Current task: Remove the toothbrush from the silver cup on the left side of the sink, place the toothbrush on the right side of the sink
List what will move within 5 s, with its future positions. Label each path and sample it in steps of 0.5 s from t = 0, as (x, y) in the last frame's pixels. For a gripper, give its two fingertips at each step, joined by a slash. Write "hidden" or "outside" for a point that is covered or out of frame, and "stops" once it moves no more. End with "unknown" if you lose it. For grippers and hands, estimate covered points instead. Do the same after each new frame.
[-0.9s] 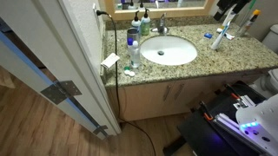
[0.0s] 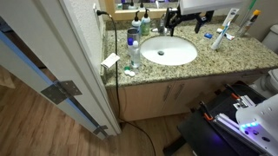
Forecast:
gripper: (195, 31)/(173, 35) (183, 26)/(162, 26) (165, 11)/(149, 5) (157, 28)/(144, 23) (143, 24)/(134, 16) (144, 27)/(136, 18) (143, 30)/(135, 22) (144, 31)/(136, 23) (142, 31)/(138, 27) (140, 28)/(140, 28) (138, 18)/(137, 17)

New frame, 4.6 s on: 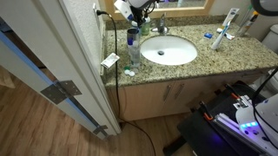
light blue toothbrush: (137, 30) hidden hidden hidden (201, 1) (204, 11) (208, 22) (211, 32) (210, 34) stops
gripper: (140, 28)/(139, 27) (138, 12)/(138, 12) outside outside outside (226, 2)/(226, 2) (219, 21)/(219, 21) (216, 28)/(216, 28) (216, 34)/(216, 34) (218, 34)/(220, 34) (222, 13)/(225, 12)

